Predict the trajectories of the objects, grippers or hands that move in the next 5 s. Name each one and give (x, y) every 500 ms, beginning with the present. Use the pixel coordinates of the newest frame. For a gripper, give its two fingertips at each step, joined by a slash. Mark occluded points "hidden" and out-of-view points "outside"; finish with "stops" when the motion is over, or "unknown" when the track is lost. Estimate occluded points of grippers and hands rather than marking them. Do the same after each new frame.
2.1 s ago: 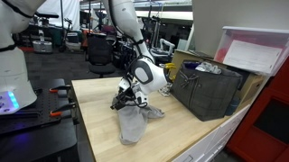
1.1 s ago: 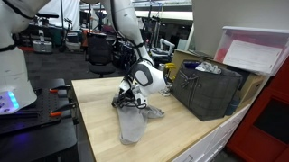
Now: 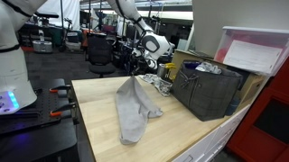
grey cloth towel: (135, 110) (134, 112) (134, 112) (134, 112) (134, 112) (134, 112) (134, 112) (134, 112) (136, 112) (145, 111) (149, 112)
gripper: (131, 76)/(131, 76) (133, 72)/(134, 71) (138, 78)/(141, 76) (142, 91)/(145, 88) (143, 98)/(148, 96) (147, 102)/(153, 100) (153, 108)/(159, 106) (156, 109)/(158, 109) (162, 107)/(162, 107) (172, 102)/(173, 101) (178, 99)/(179, 99)

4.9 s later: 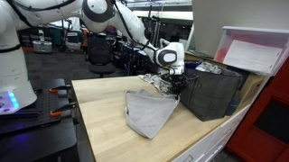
gripper: (177, 99)/(178, 99) (176, 100)/(182, 98) (173, 98)/(183, 96) (161, 97)/(171, 94) (144, 99)/(152, 95) (118, 99)/(125, 95) (111, 103)/(120, 99) (115, 110)/(125, 107) (120, 109)/(131, 107) (119, 110)/(130, 108) (118, 113)/(129, 112)

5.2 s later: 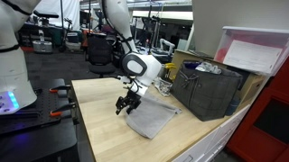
grey cloth towel: (149, 113) (149, 113) (149, 113) (145, 112) (140, 112) (137, 112) stops
gripper: (118, 114)/(127, 114) (120, 112)/(123, 112) (123, 108)/(124, 108) (121, 105)/(122, 105) (115, 95)/(116, 94) (112, 97)/(115, 91) (120, 95)/(125, 88) (131, 93)/(135, 88) (138, 93)/(141, 89) (142, 93)/(144, 89) (143, 96)/(145, 93)

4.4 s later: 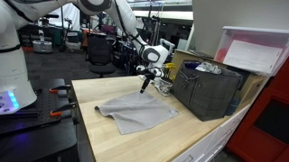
grey cloth towel: (137, 112) (137, 111) (136, 110) (136, 108) (136, 107) stops
gripper: (142, 93)/(144, 89) (143, 96)/(144, 92) (144, 95)/(145, 94) (141, 89)/(141, 89) (144, 84)/(145, 83) (150, 86)/(153, 83) (141, 84)/(147, 82) (121, 86)/(129, 85) (101, 91)/(109, 89) (94, 92)/(99, 88) (94, 91)/(98, 86)

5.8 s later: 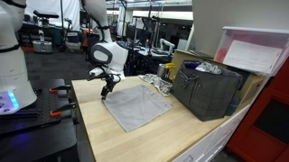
grey cloth towel: (136, 106) (136, 106) (136, 106) (136, 106) (137, 106) (138, 106) (136, 104) (132, 103) stops
gripper: (104, 99)/(110, 92) (102, 95)/(108, 88) (100, 97)/(107, 89) (100, 101)/(107, 92) (106, 98)/(110, 93) (108, 94)/(108, 94) (104, 92)/(105, 92) (86, 89)/(89, 86) (92, 93)/(99, 85) (97, 94)/(101, 85) (103, 85)/(103, 77)

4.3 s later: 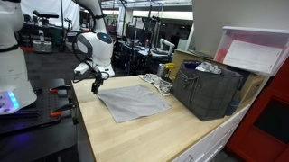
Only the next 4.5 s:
gripper: (96, 94)/(101, 85) (101, 90)/(102, 82) (107, 73)/(106, 66) (108, 72)/(107, 65) (125, 69)/(121, 64) (144, 64)/(137, 60) (152, 59)/(144, 55) (153, 58)/(144, 54) (156, 50)/(147, 47) (155, 46)/(147, 43)

